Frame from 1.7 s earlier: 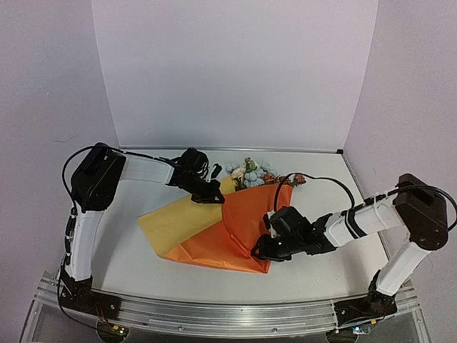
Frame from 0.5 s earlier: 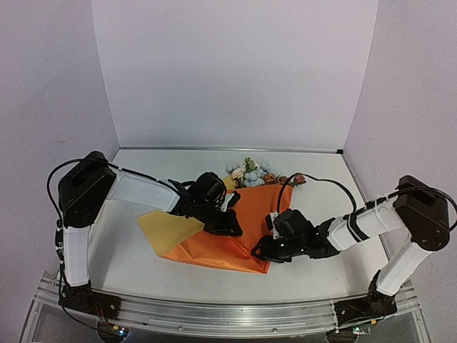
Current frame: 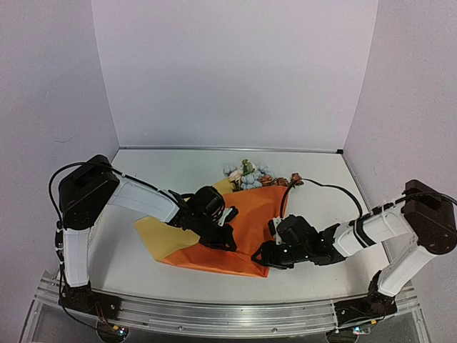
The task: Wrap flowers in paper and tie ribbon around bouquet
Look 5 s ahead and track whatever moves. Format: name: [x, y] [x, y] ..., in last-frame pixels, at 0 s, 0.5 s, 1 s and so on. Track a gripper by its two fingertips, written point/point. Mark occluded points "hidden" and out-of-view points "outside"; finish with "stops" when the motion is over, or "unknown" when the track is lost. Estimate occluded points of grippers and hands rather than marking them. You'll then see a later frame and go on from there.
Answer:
right gripper: [251, 257]/[253, 261] [255, 239]/[260, 246] [262, 224]/[268, 233] [271, 210]/[275, 220] [278, 198]/[282, 208] [282, 192]/[287, 202] [272, 207]/[280, 216] [263, 222]/[274, 231] [259, 237]/[271, 245] [256, 252]/[267, 260] [257, 262]/[269, 269]

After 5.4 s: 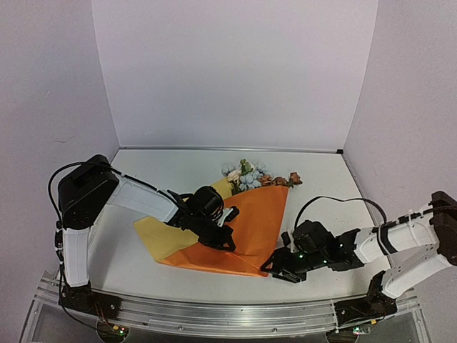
left gripper: [235, 248]/[233, 251] [226, 242]/[224, 244] [208, 239]/[206, 242] [174, 254]/[166, 260] [169, 256]/[160, 265] [165, 257]/[157, 267] [164, 256]/[157, 264] [163, 254]/[159, 260] [163, 252]/[160, 256] stops
right gripper: [260, 269]/[273, 275] [243, 245]/[245, 248] [233, 244]/[236, 247] [231, 248]/[234, 252] [228, 251]/[232, 255] [228, 253]/[232, 256] [225, 258]/[229, 262] [222, 264]/[226, 268] [218, 270]/[223, 275] [216, 271]/[220, 276] [214, 270]/[219, 275]

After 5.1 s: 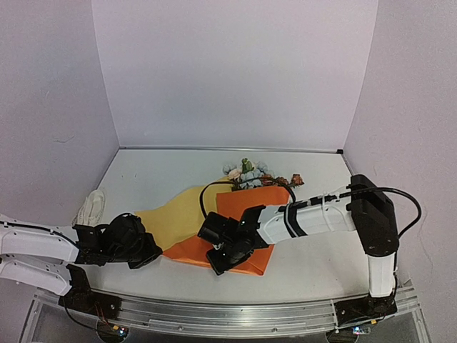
orange and yellow wrapping paper: [218, 226] [218, 225] [218, 224] [226, 222] [233, 222] [237, 220] [240, 218] [240, 218] [242, 219] stops
left gripper: [163, 251]/[161, 254] [163, 250]/[161, 253] [163, 247]/[161, 250] [179, 231]/[178, 235] [196, 228]/[194, 231] [215, 230]/[214, 233] [237, 233]/[236, 236] [248, 240]/[246, 243] [254, 242]/[252, 245] [259, 242]/[257, 245] [260, 238]/[258, 241]
right gripper: [214, 270]/[218, 275] [207, 266]/[211, 271] [204, 269]/[207, 273] [204, 261]/[208, 266] [242, 252]/[247, 258] [262, 245]/[266, 251] [252, 236]/[256, 242] [260, 234]/[267, 240] [265, 220]/[278, 227] [268, 206]/[280, 212] [274, 205]/[279, 209]

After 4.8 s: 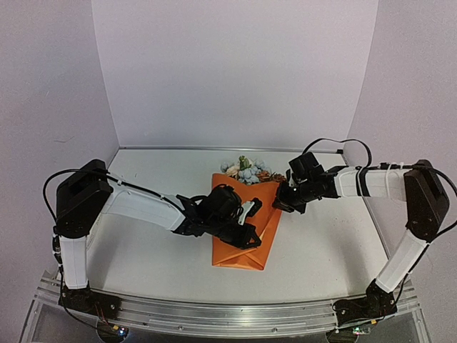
left gripper: [261, 242]/[259, 245] [257, 229]/[255, 232] [231, 207]/[229, 211] [236, 219]/[233, 223] [236, 220]/[233, 224] [233, 226]/[231, 230] [231, 233]/[228, 237] [229, 241]/[226, 244] [227, 247]/[224, 251] [225, 254]/[223, 257] [225, 247]/[222, 250]
right gripper: [273, 204]/[278, 208] [275, 207]/[279, 210] [278, 213]/[281, 217] [278, 213]/[281, 217] [276, 206]/[285, 211] [271, 220]/[280, 225] [265, 239]/[271, 243] [261, 251]/[265, 255] [258, 254]/[263, 258] [256, 257]/[260, 261] [256, 258]/[259, 262]

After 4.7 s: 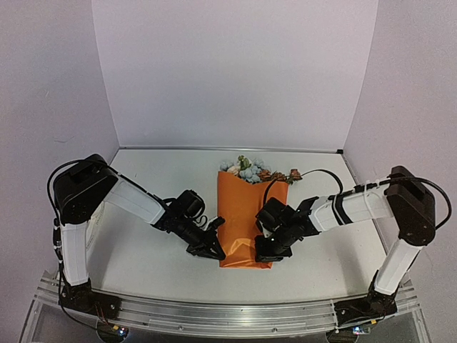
left gripper: [225, 257]/[222, 259] [225, 242]/[222, 245] [226, 227]/[223, 230] [222, 208]/[219, 212] [217, 190]/[214, 194] [210, 170]/[207, 175] [195, 148]/[189, 156] [151, 182]/[139, 193] [110, 199]/[88, 220] [109, 188]/[91, 204] [110, 191]/[99, 201]
right gripper: [256, 258]/[259, 262] [256, 258]/[259, 262] [256, 258]/[259, 262] [256, 258]/[259, 262] [256, 258]/[259, 262] [254, 253]/[259, 257] [246, 229]/[257, 233] [264, 230]/[275, 233] [269, 230]/[281, 236] [271, 228]/[283, 234] [272, 227]/[284, 234]

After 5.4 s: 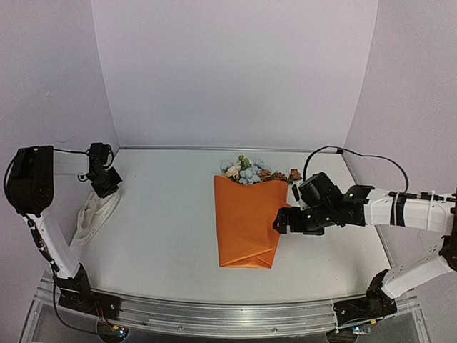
cream printed ribbon: [95, 214] [189, 225] [213, 228] [213, 228] [214, 229] [214, 229] [214, 229] [214, 229] [214, 228] [211, 226] [216, 220]
left gripper: [118, 188]/[114, 191] [219, 210]/[216, 214] [198, 192]/[188, 198] [183, 188]/[170, 197] [185, 195]/[175, 204] [187, 195]/[184, 199] [194, 191]/[192, 194] [192, 191]/[190, 193] [189, 189]/[187, 191] [179, 179]/[177, 182] [138, 148]/[135, 151]
right gripper: [273, 227]/[284, 234] [290, 219]/[297, 228] [287, 215]/[292, 224] [281, 216]/[287, 225] [273, 217]/[282, 227] [246, 226]/[258, 234] [217, 239]/[232, 246] [215, 241]/[229, 248] [217, 239]/[230, 245] [226, 221]/[237, 229] [294, 174]/[299, 183]

